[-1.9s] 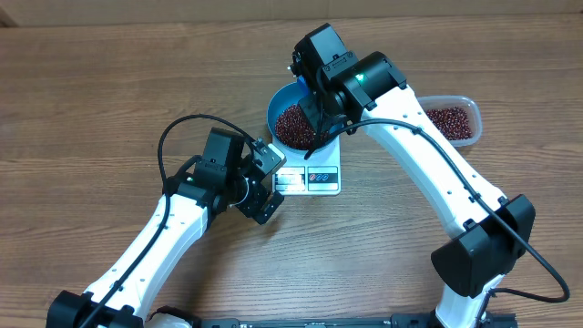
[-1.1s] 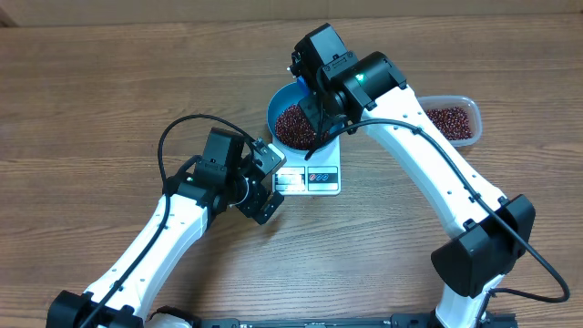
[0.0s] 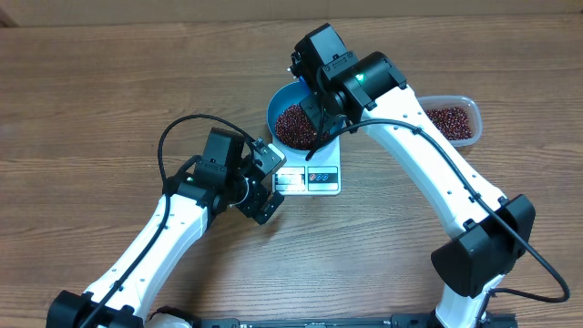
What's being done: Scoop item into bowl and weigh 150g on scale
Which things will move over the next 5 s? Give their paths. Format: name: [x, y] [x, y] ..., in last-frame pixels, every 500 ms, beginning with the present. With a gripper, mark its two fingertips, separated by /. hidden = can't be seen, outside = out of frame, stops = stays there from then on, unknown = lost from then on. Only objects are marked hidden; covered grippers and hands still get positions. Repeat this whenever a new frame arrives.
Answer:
blue plastic scoop: [319, 89] [319, 89] [382, 85] [460, 80] [465, 96] [456, 105] [453, 115] [452, 115] [444, 118] [448, 119] [454, 120]
robot's right gripper: [327, 107]/[327, 107] [327, 107]/[327, 107] [353, 95]/[353, 95] [456, 98]/[456, 98] [456, 113]/[456, 113] [450, 123]/[450, 123] [450, 133]/[450, 133] [445, 132]/[445, 132] [435, 137]/[435, 137] [433, 137]/[433, 137] [441, 130]/[441, 130]

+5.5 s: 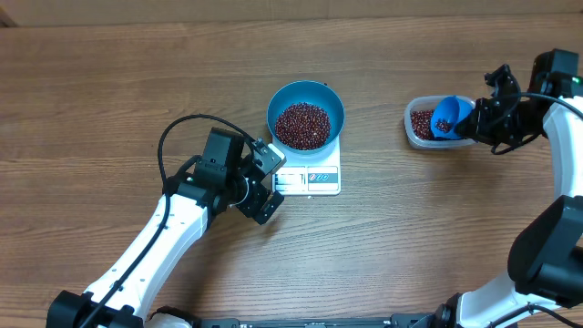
blue plastic scoop: [460, 120] [431, 113] [387, 104] [344, 94] [339, 91] [335, 89] stops
robot's right gripper: [457, 130]/[457, 130] [445, 113]/[445, 113] [378, 110]/[378, 110] [346, 112]/[346, 112] [343, 110]/[343, 110] [339, 108]/[339, 108] stops

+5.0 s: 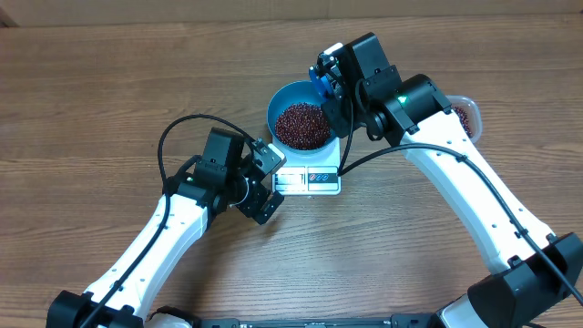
robot's right gripper: [339, 106]/[339, 106] [337, 107]/[337, 107] [336, 106]/[336, 106] [335, 107]/[335, 107] [337, 105]/[337, 105] [336, 105]/[336, 105] [341, 103]/[341, 103] [422, 92]/[422, 92] [473, 111]/[473, 111] [478, 108]/[478, 108] [480, 109]/[480, 109]

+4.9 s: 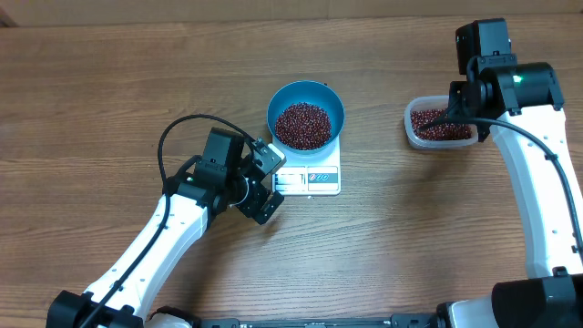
blue plastic scoop: hidden hidden [465, 127] [441, 164] [431, 176] [430, 182] [433, 185] [433, 204] stops
robot's right gripper: [483, 108]/[483, 108] [462, 107]/[462, 107] [469, 146]/[469, 146] [442, 175]/[442, 175] [432, 185]/[432, 185] [430, 191]/[433, 194] [432, 191]/[446, 203] [438, 194]/[463, 213] [453, 176]/[478, 195] [456, 146]/[481, 160] [439, 136]/[487, 143]

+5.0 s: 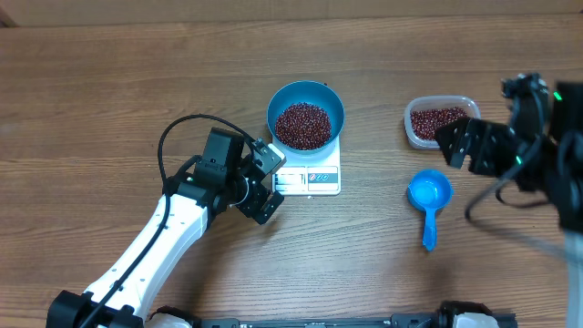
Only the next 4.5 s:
robot's right gripper: [439, 136]/[487, 143] [448, 151]/[503, 156] [449, 144]/[505, 148] [469, 91]/[537, 87] [431, 147]/[490, 136] [417, 178]/[469, 167] [410, 184]/[460, 173] [404, 189]/[451, 179] stops

